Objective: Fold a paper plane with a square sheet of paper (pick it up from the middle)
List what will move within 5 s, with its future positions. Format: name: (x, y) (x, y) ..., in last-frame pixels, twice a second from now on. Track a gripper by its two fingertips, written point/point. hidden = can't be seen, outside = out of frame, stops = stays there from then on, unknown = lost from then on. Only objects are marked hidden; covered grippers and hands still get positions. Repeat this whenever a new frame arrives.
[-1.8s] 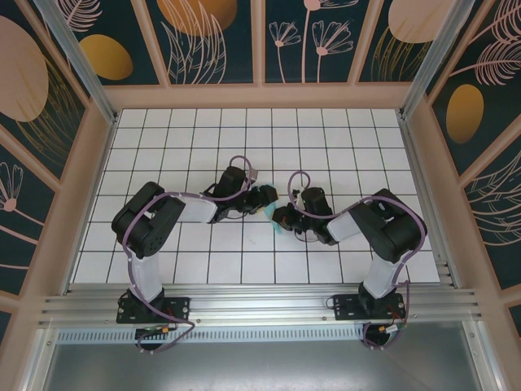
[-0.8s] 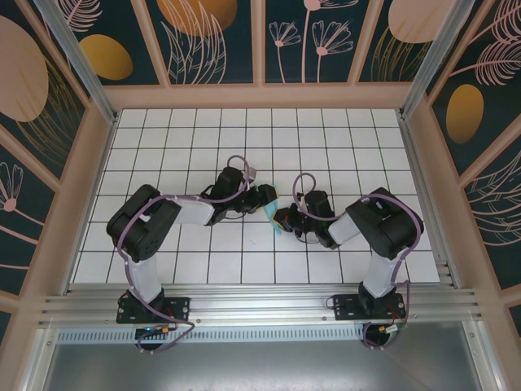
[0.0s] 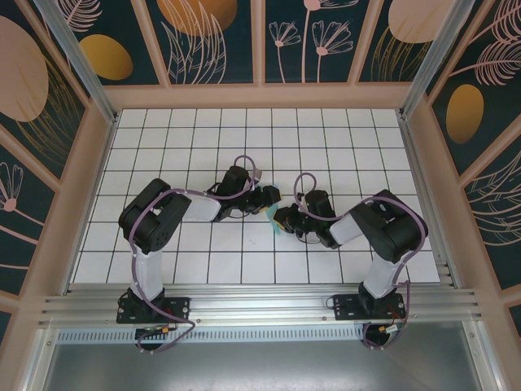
robot's right gripper: (272, 217)/(274, 219) (274, 221)/(276, 222) (274, 222)/(276, 224) (275, 227)/(276, 227) (276, 228)/(277, 229) (278, 231)/(278, 231) (279, 227)/(281, 229) (271, 220)/(272, 220) (273, 224)/(273, 224) stops

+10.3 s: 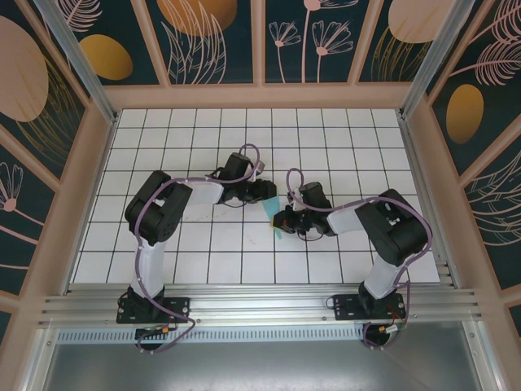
robot's left gripper: (268, 195)/(276, 193) (267, 191)/(274, 188) (251, 172)/(260, 170) (253, 168)/(258, 166) (272, 193)/(277, 191) (270, 198)/(276, 196) stops
robot's right gripper: (273, 225)/(273, 225) (273, 226)/(274, 226) (276, 226)/(276, 226) (275, 225)/(275, 225) (275, 225)/(275, 226) (275, 225)/(275, 225) (276, 223)/(276, 223) (276, 223)/(277, 223) (279, 233)/(279, 233) (280, 236)/(280, 236) (279, 231)/(279, 231)

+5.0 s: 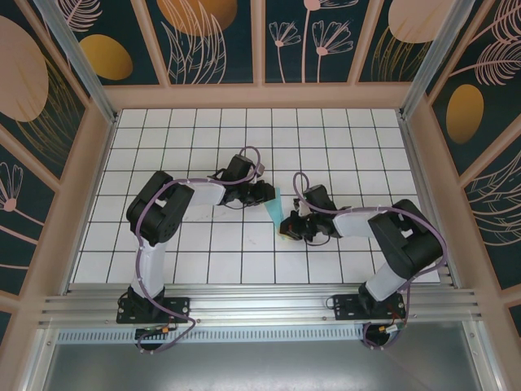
robot's left gripper: (270, 198)/(274, 196) (270, 198)/(274, 196) (270, 198)/(275, 196) (267, 190)/(276, 187) (272, 200)/(277, 197) (268, 196)/(273, 194) (260, 185)/(265, 183) (254, 175)/(260, 173) (274, 195)/(277, 193) (270, 201)/(274, 199) (270, 201)/(274, 200)

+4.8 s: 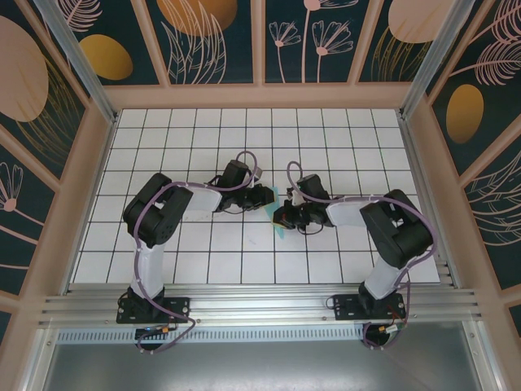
robot's left gripper: (270, 201)/(274, 200) (270, 201)/(274, 200) (270, 201)/(274, 200) (270, 201)/(275, 199) (264, 187)/(275, 184) (251, 189)/(267, 187) (256, 194)/(272, 192) (254, 194)/(271, 192) (255, 194)/(267, 192) (252, 197)/(255, 197) (251, 199)/(253, 199)
robot's right gripper: (272, 221)/(273, 222) (275, 227)/(276, 228) (278, 236)/(278, 236) (280, 236)/(281, 236) (290, 216)/(297, 219) (299, 206)/(309, 211) (299, 205)/(308, 211) (299, 203)/(308, 209) (297, 201)/(307, 207) (282, 203)/(291, 208) (272, 203)/(281, 208)

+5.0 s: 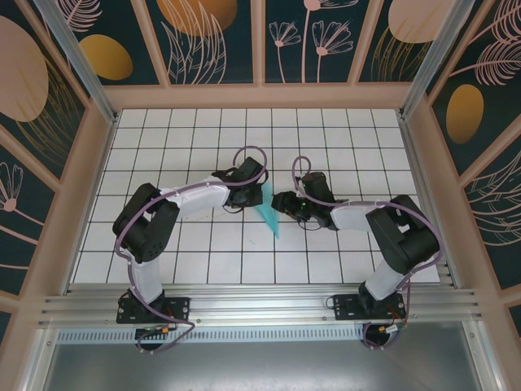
robot's left gripper: (251, 199)/(253, 199) (251, 199)/(252, 199) (251, 200)/(252, 199) (251, 200)/(252, 200) (251, 200)/(252, 200) (252, 199)/(255, 199) (247, 189)/(257, 187) (238, 185)/(248, 183) (237, 184)/(248, 182) (236, 186)/(246, 184) (229, 182)/(239, 179)
robot's right gripper: (272, 203)/(281, 208) (267, 204)/(276, 208) (270, 206)/(279, 210) (267, 210)/(276, 213) (267, 211)/(271, 213) (265, 213)/(268, 213) (276, 205)/(277, 205) (280, 202)/(282, 202) (278, 205)/(283, 205) (275, 204)/(283, 205) (274, 204)/(283, 204)

